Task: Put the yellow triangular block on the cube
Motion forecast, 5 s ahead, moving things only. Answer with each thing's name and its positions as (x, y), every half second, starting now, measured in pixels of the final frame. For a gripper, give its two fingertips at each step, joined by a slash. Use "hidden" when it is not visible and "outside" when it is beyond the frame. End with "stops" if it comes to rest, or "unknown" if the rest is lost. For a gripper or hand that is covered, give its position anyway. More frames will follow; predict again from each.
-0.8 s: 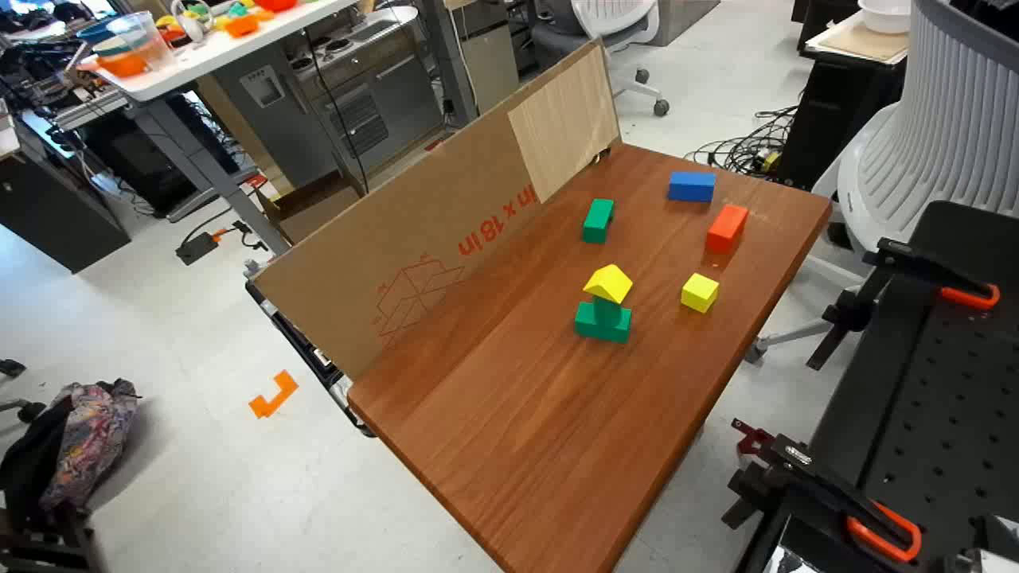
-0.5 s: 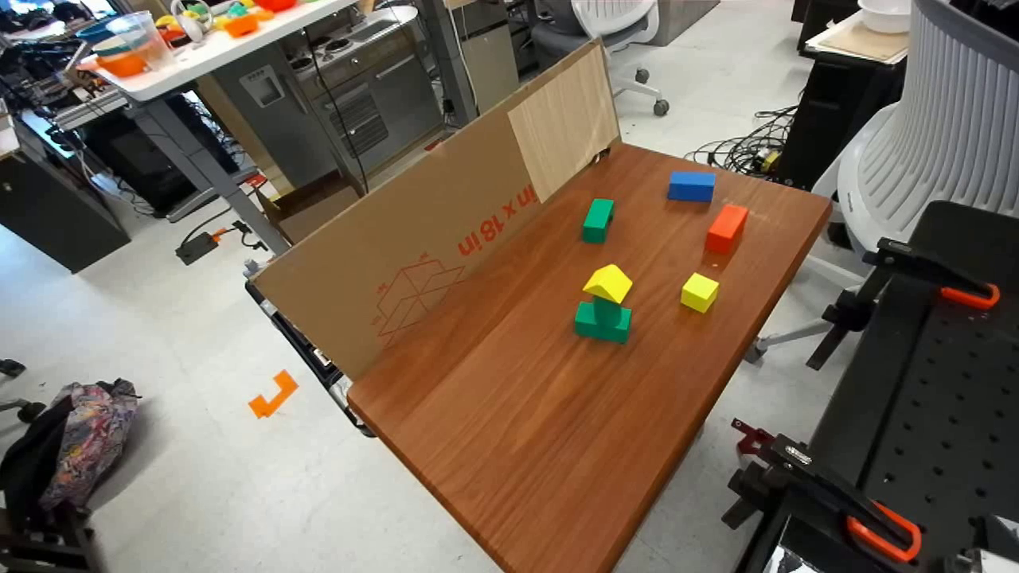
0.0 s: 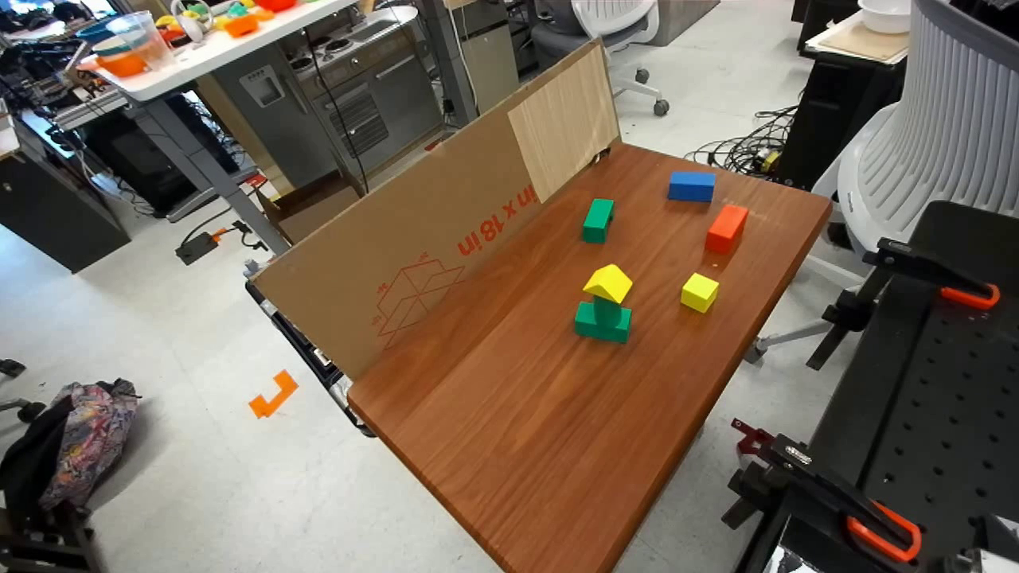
gripper: outside outside outside/(980, 181) (838, 208)/(797, 272) (746, 240)/(705, 293) (697, 233)/(654, 284) (676, 235)/(632, 288) (654, 247)/(604, 300) (628, 247)/(575, 302) (632, 255)/(578, 310) (629, 259)/(578, 308)

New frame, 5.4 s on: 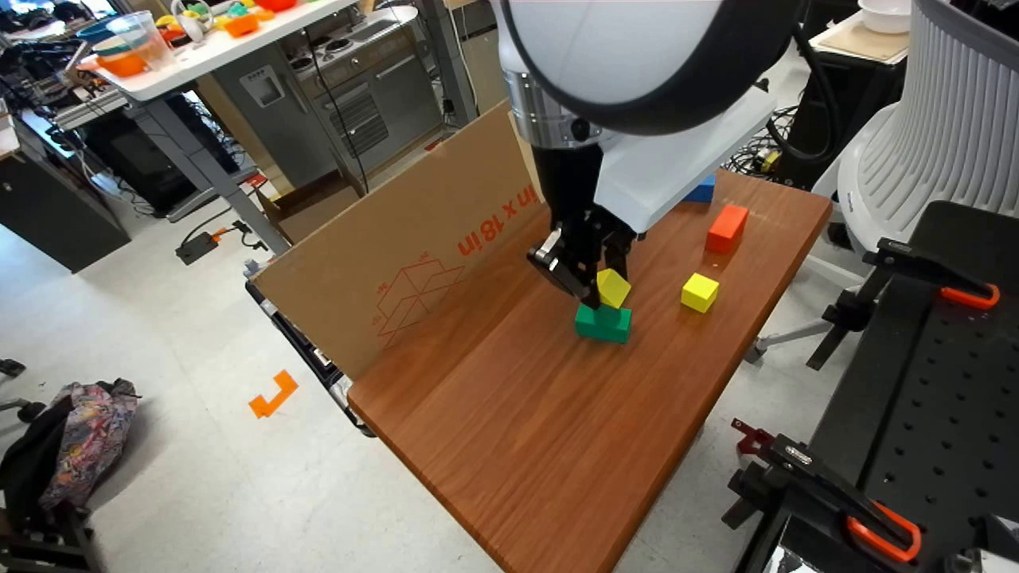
yellow triangular block: (607, 286) (648, 249) (689, 212) (757, 215) (746, 239) (725, 260) (717, 271) (709, 281) stops
gripper: (617, 278)/(591, 303) (620, 267)/(600, 286) (685, 209)/(666, 227) (762, 213)/(745, 231) (746, 235)/(730, 252) (728, 256)/(712, 273) (715, 267)/(700, 284) (711, 275)/(696, 293) (703, 280)/(688, 297) (702, 270)/(687, 288) (717, 257)/(681, 299)

